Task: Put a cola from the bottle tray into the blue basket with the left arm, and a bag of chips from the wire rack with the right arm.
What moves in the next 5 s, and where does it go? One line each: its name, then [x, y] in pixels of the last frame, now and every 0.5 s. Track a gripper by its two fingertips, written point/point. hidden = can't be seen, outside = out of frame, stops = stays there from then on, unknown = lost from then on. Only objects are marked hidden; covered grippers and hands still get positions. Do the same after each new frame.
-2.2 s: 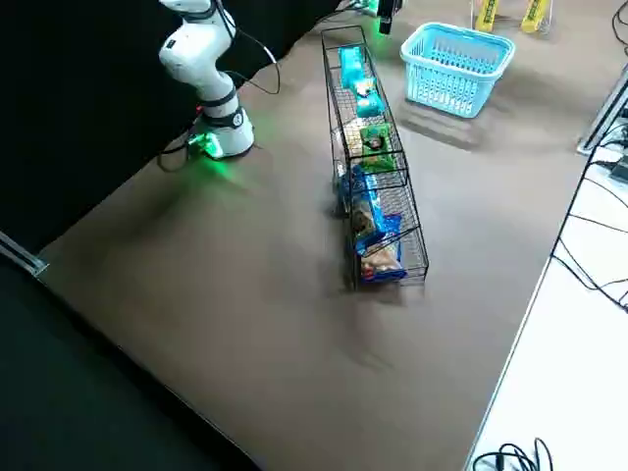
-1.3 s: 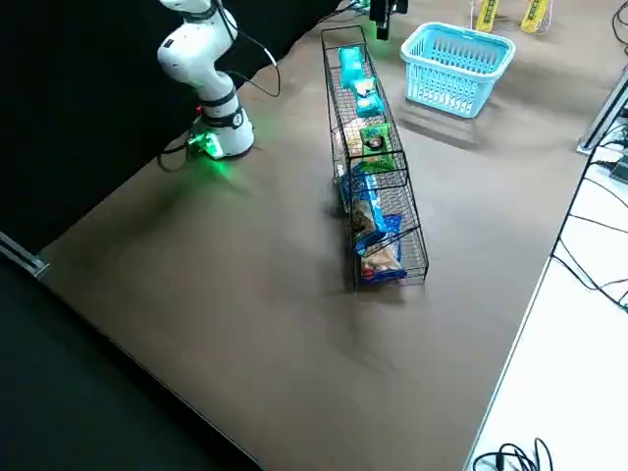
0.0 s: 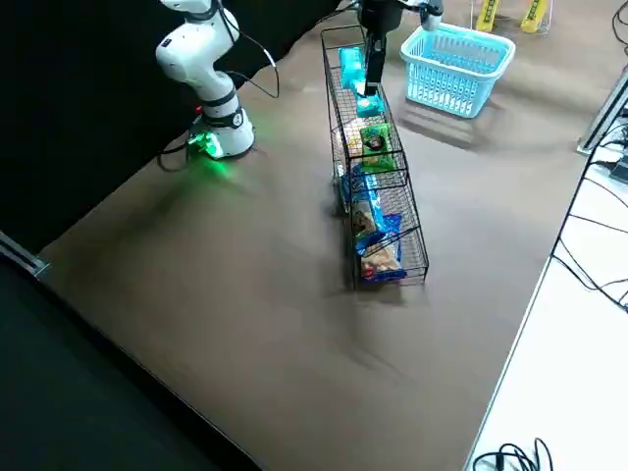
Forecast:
teal snack bag: [367, 97] [367, 99] [368, 100] [368, 100] [367, 95] [367, 85] [371, 59] [407, 34] [442, 21] [473, 36] [466, 63]
left gripper: [371, 94]/[377, 68] [371, 97]/[375, 77] [370, 100]/[373, 86] [370, 101]/[372, 92] [370, 95]/[372, 86] [370, 85]/[372, 76] [373, 57]/[375, 48] [408, 33]/[410, 25] [443, 20]/[445, 13] [473, 36]/[475, 28] [469, 40]/[476, 29]

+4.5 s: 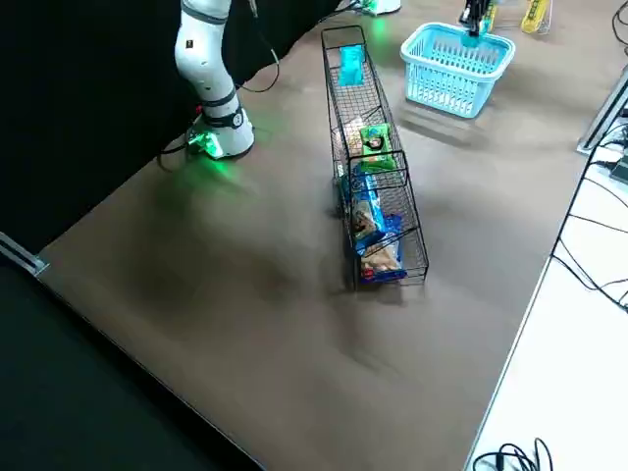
teal snack bag: [473, 34] [467, 61] [461, 84] stops
cola bottle with red label: hidden hidden hidden hidden hidden [441, 48] [456, 61] [464, 72] [461, 78] [458, 83] [458, 83]
left gripper: [473, 35]/[475, 28] [469, 40]/[476, 29] [464, 44]/[475, 30] [449, 53]/[460, 37] [425, 63]/[439, 41] [399, 70]/[418, 41] [390, 63]/[411, 34] [384, 58]/[406, 29] [385, 58]/[404, 28] [385, 59]/[403, 28] [379, 62]/[401, 34]
right gripper: outside outside outside outside outside [442, 31]/[442, 22] [442, 44]/[441, 32] [442, 53]/[440, 38] outside outside outside

